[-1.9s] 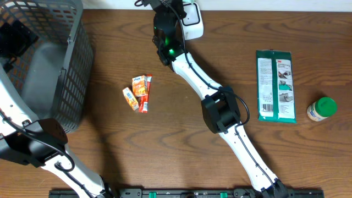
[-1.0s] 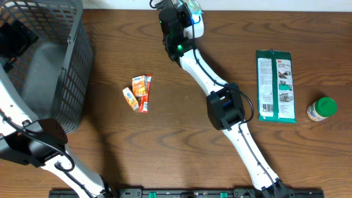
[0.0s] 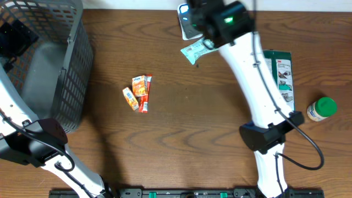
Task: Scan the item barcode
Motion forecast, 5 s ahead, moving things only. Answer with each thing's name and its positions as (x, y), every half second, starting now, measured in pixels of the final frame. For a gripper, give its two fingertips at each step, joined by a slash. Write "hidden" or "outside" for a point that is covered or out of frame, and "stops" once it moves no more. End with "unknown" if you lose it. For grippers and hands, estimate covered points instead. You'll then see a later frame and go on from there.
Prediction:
light teal wipes packet: (199, 49) (199, 49) (199, 49) (199, 49) (199, 49) (198, 49) (197, 49) (202, 45) (224, 55) (267, 84) (295, 100)
robot's right gripper: (196, 19)/(196, 19) (227, 43)/(227, 43) (197, 42)/(219, 44) (192, 47)/(202, 54) (201, 57)/(204, 61) (199, 48)/(208, 59) (199, 52)/(200, 53) (209, 44)/(209, 44) (225, 58)/(225, 58) (278, 83)/(278, 83) (278, 89)/(307, 89)

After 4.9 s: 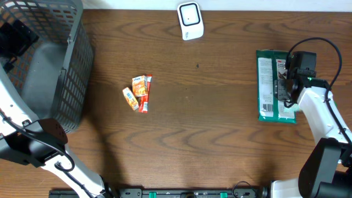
small orange tissue pack: (130, 98) (130, 98) (130, 98) (130, 98) hidden hidden hidden hidden (201, 98) (198, 99) (195, 101)
robot's right gripper: (281, 90)/(306, 90) (253, 76)/(276, 80) (194, 86)/(205, 84) (145, 86)/(159, 77) (127, 107)/(139, 93) (130, 107)/(138, 98) (135, 104)/(137, 102) (176, 94)/(177, 93) (185, 102)/(205, 92) (190, 96)/(208, 87) (197, 90)/(207, 86)

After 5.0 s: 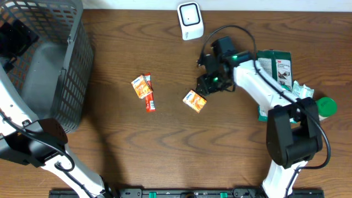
small orange tissue pack: (195, 101) (194, 101) (199, 87) (210, 61) hidden hidden hidden hidden (236, 61) (266, 86) (290, 102)
robot's right gripper: (197, 90)/(207, 86) (194, 101)/(201, 99) (193, 101)/(193, 101) (217, 62)/(217, 62) (220, 7)/(221, 7) (199, 15)/(200, 15) (191, 17)/(191, 17) (193, 29)/(194, 29) (243, 58)/(244, 58) (266, 87)/(269, 87) (263, 86)/(290, 90)

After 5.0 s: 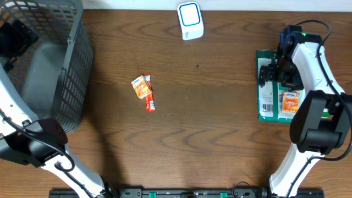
small orange tissue pack: (141, 87) (141, 87) (141, 87) (141, 87) hidden (141, 87) (141, 87) (155, 87) (173, 87) (191, 87) (186, 90)
robot's right gripper: (263, 86)/(290, 90) (239, 73)/(257, 80) (170, 76)/(185, 72) (133, 91)/(153, 74) (133, 84)/(148, 70) (138, 91)/(149, 82) (141, 90)/(148, 86) (150, 80)/(150, 80) (194, 77)/(194, 77) (194, 91)/(194, 91) (187, 94)/(188, 93)

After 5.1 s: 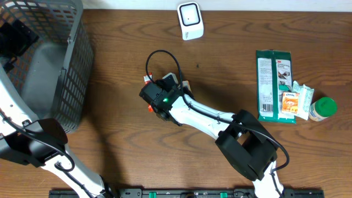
small orange tissue pack: (185, 90) (195, 90) (195, 90) (194, 90) (193, 90) (183, 74) (181, 26) hidden hidden (183, 5) (184, 5)
robot's right gripper: (184, 96)/(188, 94) (175, 102)/(191, 93) (180, 98)/(193, 92) (185, 92)/(194, 87) (190, 91)/(190, 91) (183, 73)/(183, 73) (184, 22)/(184, 22) outside outside (189, 2)/(189, 2) (190, 5)/(190, 5)

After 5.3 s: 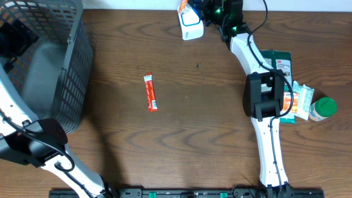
small orange tissue pack: (184, 6) (202, 11) (249, 63) (274, 79) (288, 95) (285, 95) (273, 95) (273, 95) hidden (273, 95) (273, 95)
robot's right gripper: (190, 1)/(190, 1) (206, 7)/(206, 7) (248, 56)/(248, 56) (271, 73)/(271, 73) (269, 84)/(293, 87) (270, 86)/(288, 89) (267, 88)/(289, 91) (241, 84)/(265, 91) (201, 85)/(224, 84) (162, 93)/(184, 84) (142, 96)/(164, 85)

